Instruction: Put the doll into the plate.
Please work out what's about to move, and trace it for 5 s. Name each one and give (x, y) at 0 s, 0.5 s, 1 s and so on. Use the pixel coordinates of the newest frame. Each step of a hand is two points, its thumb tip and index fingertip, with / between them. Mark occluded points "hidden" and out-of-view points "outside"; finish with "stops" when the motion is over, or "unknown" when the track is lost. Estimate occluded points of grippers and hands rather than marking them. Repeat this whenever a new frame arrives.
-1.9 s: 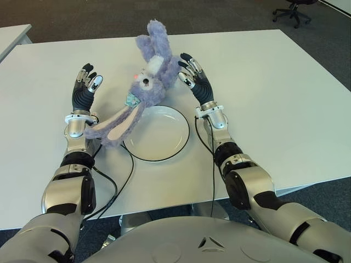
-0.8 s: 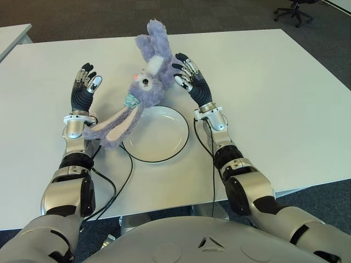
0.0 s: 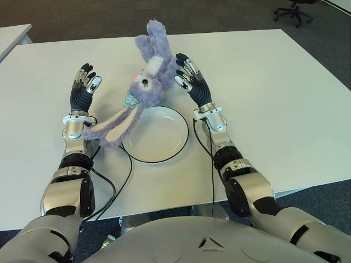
right robot hand: (175, 77)/(177, 55) (178, 75)/(180, 54) (183, 72)/(185, 55) (182, 73)/(187, 59) (183, 73)/(189, 62) (183, 73)/(189, 64) (183, 74)/(188, 66) (182, 75)/(188, 67) stops

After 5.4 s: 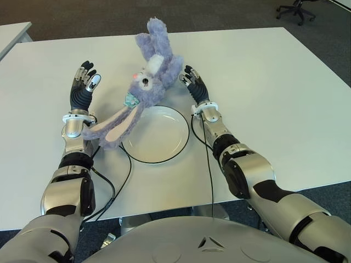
right robot hand: (180, 76)/(185, 69) (178, 76)/(184, 70) (175, 77)/(183, 71) (174, 78)/(182, 71) (174, 79)/(182, 71) (173, 81)/(180, 72) (173, 81)/(179, 73) (175, 83)/(177, 76) (178, 85)/(176, 80) stops

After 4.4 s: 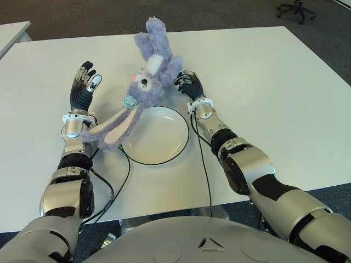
right robot hand: (179, 86)/(175, 83) (180, 85)/(176, 81) (178, 82)/(176, 78) (175, 79)/(179, 70) (174, 79)/(179, 68) (172, 79)/(178, 67) (172, 78)/(177, 66) (172, 76)/(177, 65) (172, 75)/(177, 63) (170, 72)/(175, 60) (170, 69)/(174, 58)

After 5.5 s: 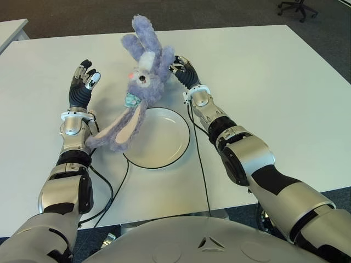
right robot hand: (170, 67)/(174, 58) (167, 68)/(174, 56) (164, 61)/(172, 49) (163, 59)/(170, 45) (162, 58)/(169, 44) (167, 59)/(167, 50) (173, 59)/(166, 57) (174, 59)/(165, 59) (175, 58)/(166, 58) stops

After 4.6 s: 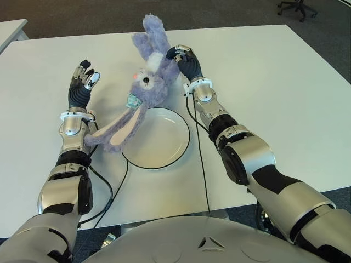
right robot hand: (175, 57)/(167, 56) (176, 57)/(167, 56) (175, 58)/(168, 56) (169, 59)/(170, 51) (166, 61)/(170, 49) (164, 63)/(167, 51) (163, 64)/(165, 53) (162, 65)/(162, 55) (162, 66)/(161, 59) (162, 68)/(160, 63) (162, 69)/(160, 66)

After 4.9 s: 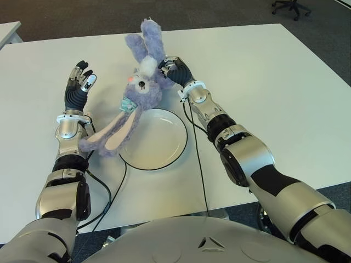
right robot hand: (162, 69)/(159, 66) (165, 68)/(162, 65) (168, 66)/(165, 64) (172, 63)/(169, 60) (173, 62)/(170, 59) (173, 62)/(170, 58) (167, 63)/(167, 56) (157, 63)/(162, 53) (154, 64)/(161, 54) stops

